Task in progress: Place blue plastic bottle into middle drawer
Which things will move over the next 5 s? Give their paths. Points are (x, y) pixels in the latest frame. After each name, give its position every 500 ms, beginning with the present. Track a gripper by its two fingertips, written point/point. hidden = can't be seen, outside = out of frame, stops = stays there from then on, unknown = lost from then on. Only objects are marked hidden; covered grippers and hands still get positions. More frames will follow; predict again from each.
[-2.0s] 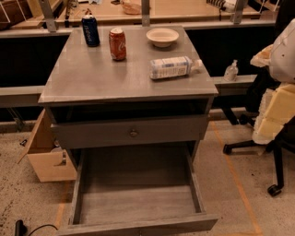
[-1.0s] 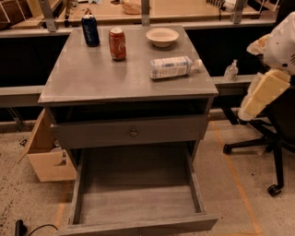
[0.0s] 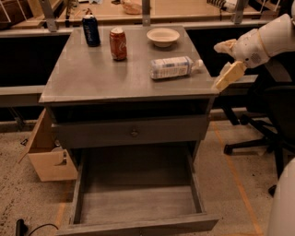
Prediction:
clear plastic bottle with blue-white label: (175, 67) (175, 67) (175, 67) (175, 67) (175, 67) (175, 67) (172, 64) (170, 65) (170, 65) (176, 51) (178, 45)
robot gripper with yellow fingers: (215, 89)/(215, 47) (202, 83)/(205, 48) (204, 79)/(208, 43) (194, 76)/(200, 41) (183, 76)/(189, 41) (176, 76)/(181, 46) (171, 79)/(176, 59) (170, 79)/(174, 60) (170, 79)/(174, 61) (178, 66)/(182, 46) (180, 61)/(184, 39)

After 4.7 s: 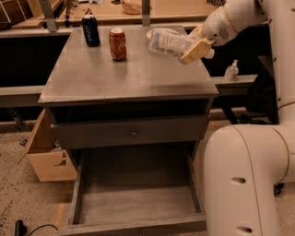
clear plastic bottle with blue-white label: (179, 46) (177, 45) (172, 53) (174, 62) (174, 63) (176, 77) (170, 102) (161, 124) (158, 133) (147, 152) (137, 171)
robot gripper with yellow fingers: (182, 61)/(186, 39) (180, 60)/(183, 39) (174, 67)/(177, 45) (175, 76)/(178, 55) (176, 77)/(179, 56) (177, 92)/(181, 70) (170, 118)/(175, 95) (162, 140)/(167, 119) (159, 148)/(164, 127) (149, 166)/(152, 146) (139, 184)/(141, 165)

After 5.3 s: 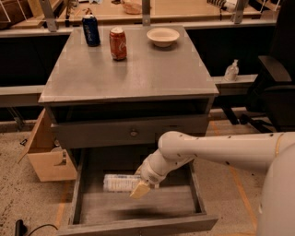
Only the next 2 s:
clear plastic bottle with blue-white label: (130, 183) (127, 192) (125, 195) (125, 199) (129, 210)
robot gripper with yellow fingers: (132, 196)/(134, 177) (129, 205)/(131, 187) (127, 206)/(128, 189) (127, 207)/(129, 188) (130, 208)/(136, 185)

